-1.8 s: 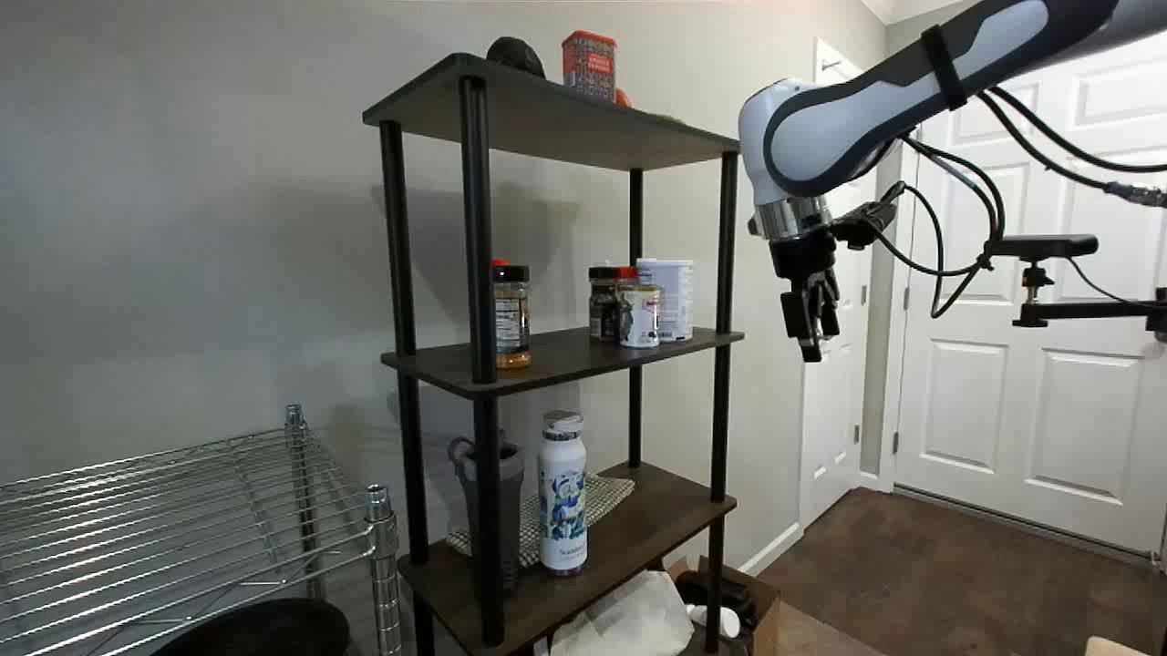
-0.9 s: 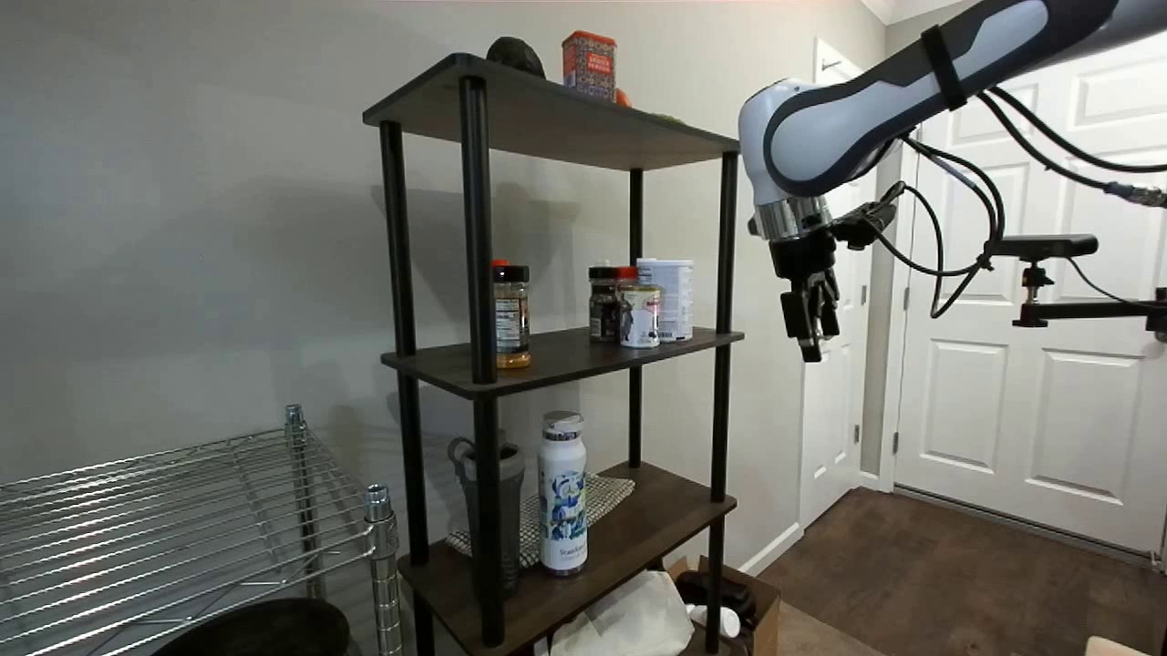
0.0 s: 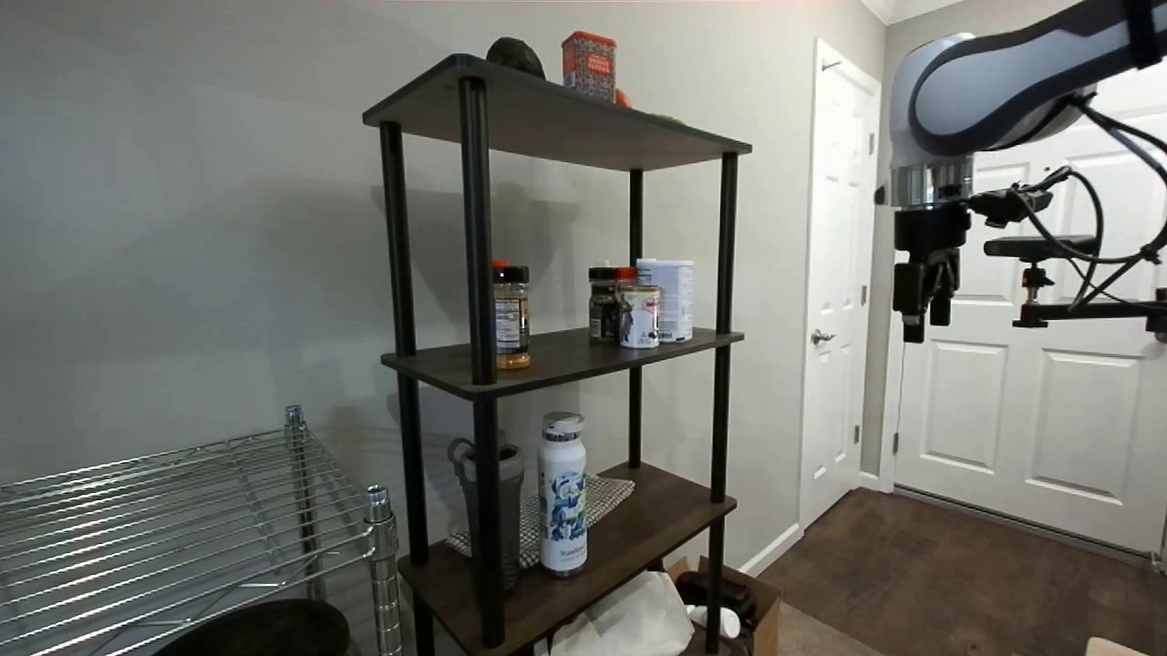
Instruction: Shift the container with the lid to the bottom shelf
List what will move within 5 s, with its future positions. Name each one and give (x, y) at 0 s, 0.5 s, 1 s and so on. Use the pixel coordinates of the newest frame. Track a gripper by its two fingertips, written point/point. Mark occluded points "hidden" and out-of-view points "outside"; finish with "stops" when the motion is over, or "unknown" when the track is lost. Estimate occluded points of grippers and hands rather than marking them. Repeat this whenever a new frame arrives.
gripper: (941, 325)/(915, 341) (966, 251)/(943, 263) (969, 195)/(950, 204) (951, 112)/(937, 115) (921, 40)/(910, 39) outside outside outside outside outside outside

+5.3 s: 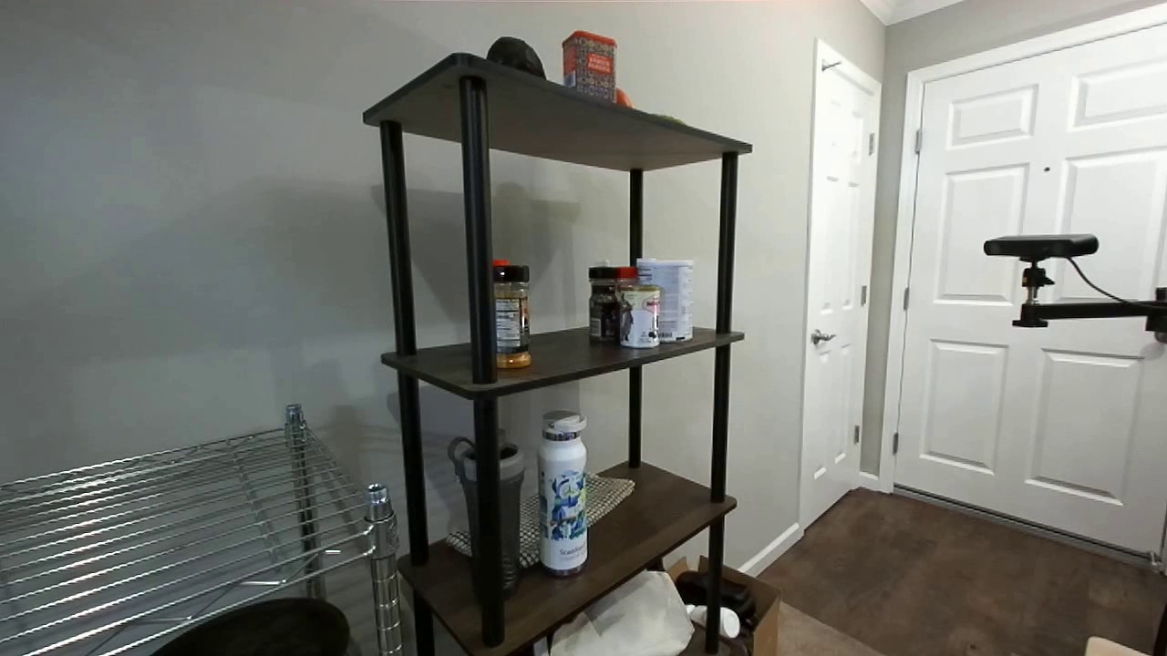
gripper: outside outside outside outside (619, 16)/outside (606, 45)/(546, 28) (646, 38)/(585, 22) (634, 34)/(572, 15) (617, 51)/(555, 34) (612, 62)/(550, 43) (623, 61)/(563, 44)

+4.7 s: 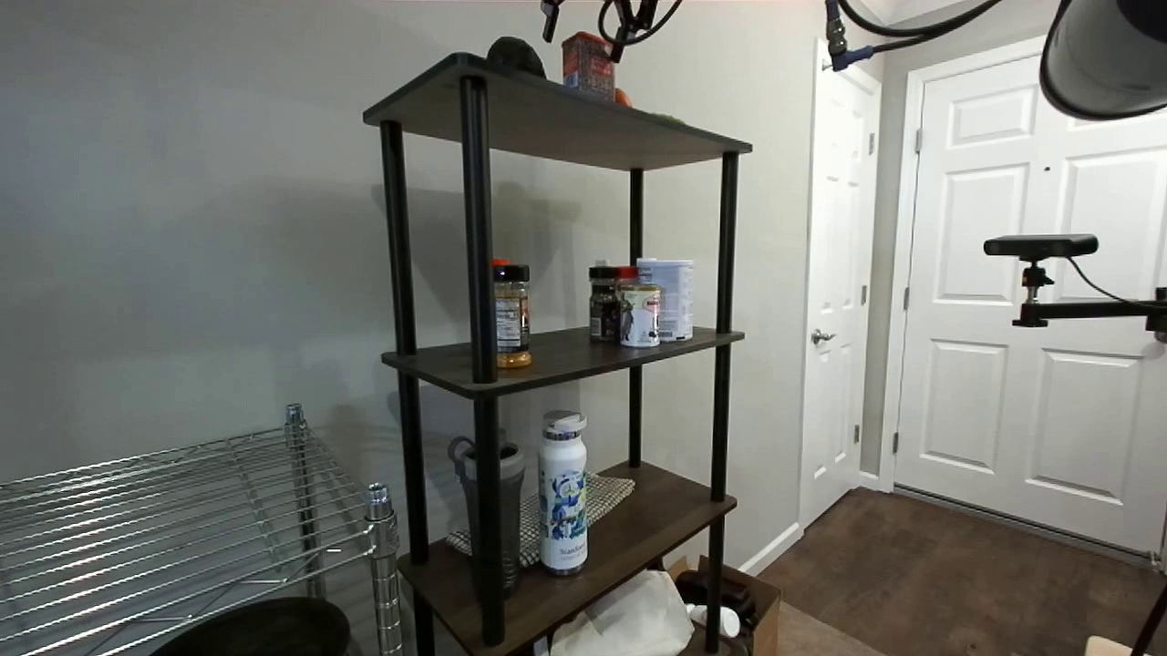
red spice tin with lid: (589, 66) (589, 66) (589, 66) (588, 67) (585, 67) (589, 57) (612, 40) (644, 39) (670, 73) (674, 122) (660, 161)
gripper: (613, 61)/(552, 43) (625, 64)/(565, 47) (619, 72)/(559, 56) (617, 79)/(557, 64) (609, 81)/(562, 69) (613, 71)/(566, 58) (633, 38)/(584, 23) (670, 44)/(622, 30) (699, 81)/(652, 72) (698, 128)/(652, 123) (681, 174)/(637, 166)

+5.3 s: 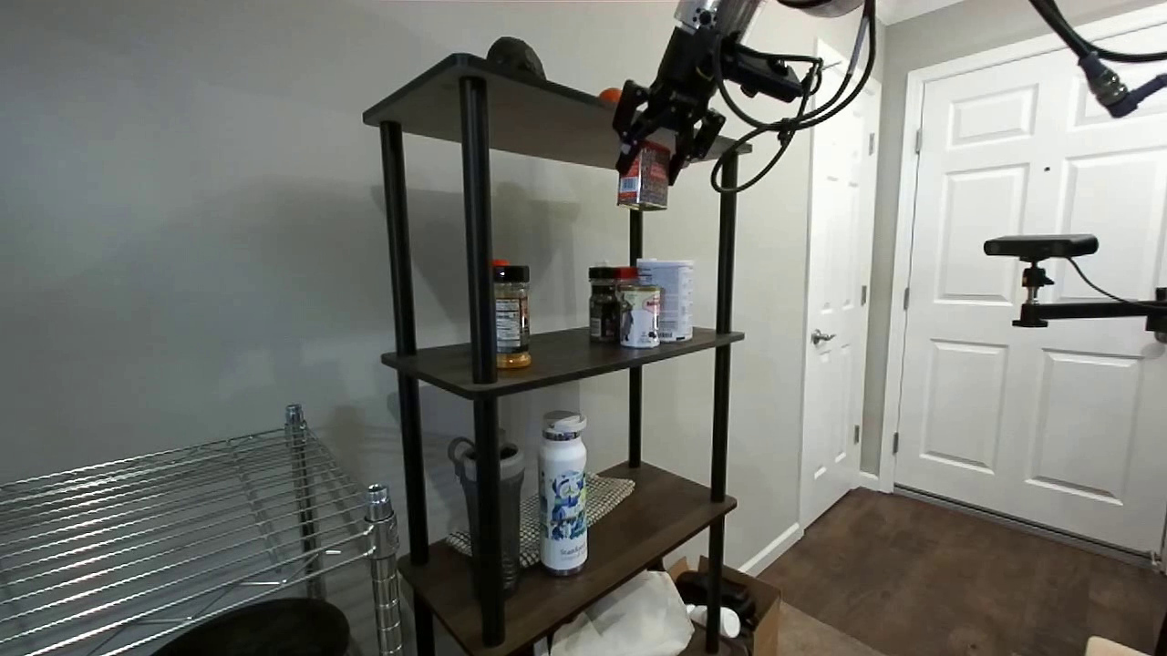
red spice tin with lid: (644, 175) (629, 173) (622, 195) (616, 222) (611, 242) (605, 261) (600, 281) (596, 299) (591, 318) (583, 331) (578, 333)
gripper: (665, 183)/(623, 173) (649, 176)/(610, 167) (640, 204)/(604, 198) (632, 230)/(599, 226) (623, 249)/(592, 245) (613, 264)/(583, 264) (617, 277)/(588, 279) (613, 292)/(585, 295) (605, 319)/(577, 325) (596, 324)/(568, 331) (601, 317)/(566, 324)

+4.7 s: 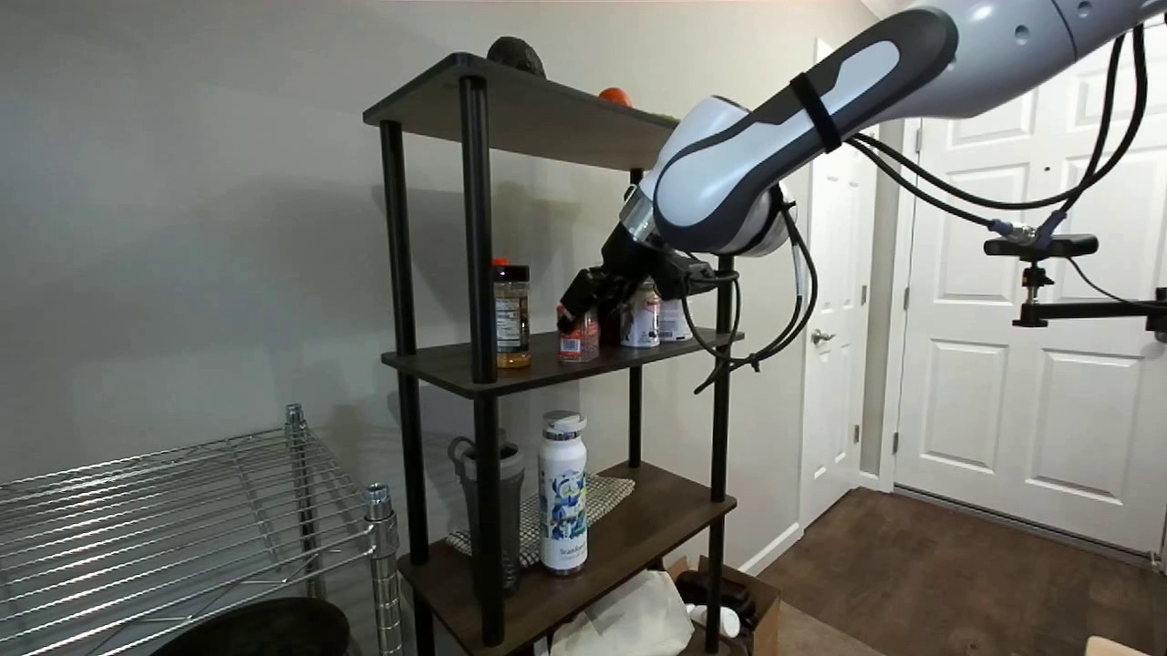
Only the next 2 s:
gripper: (595, 322)/(564, 330) (602, 314)/(566, 319) (625, 285)/(588, 284) (682, 257)/(649, 250) (724, 245)/(696, 236)

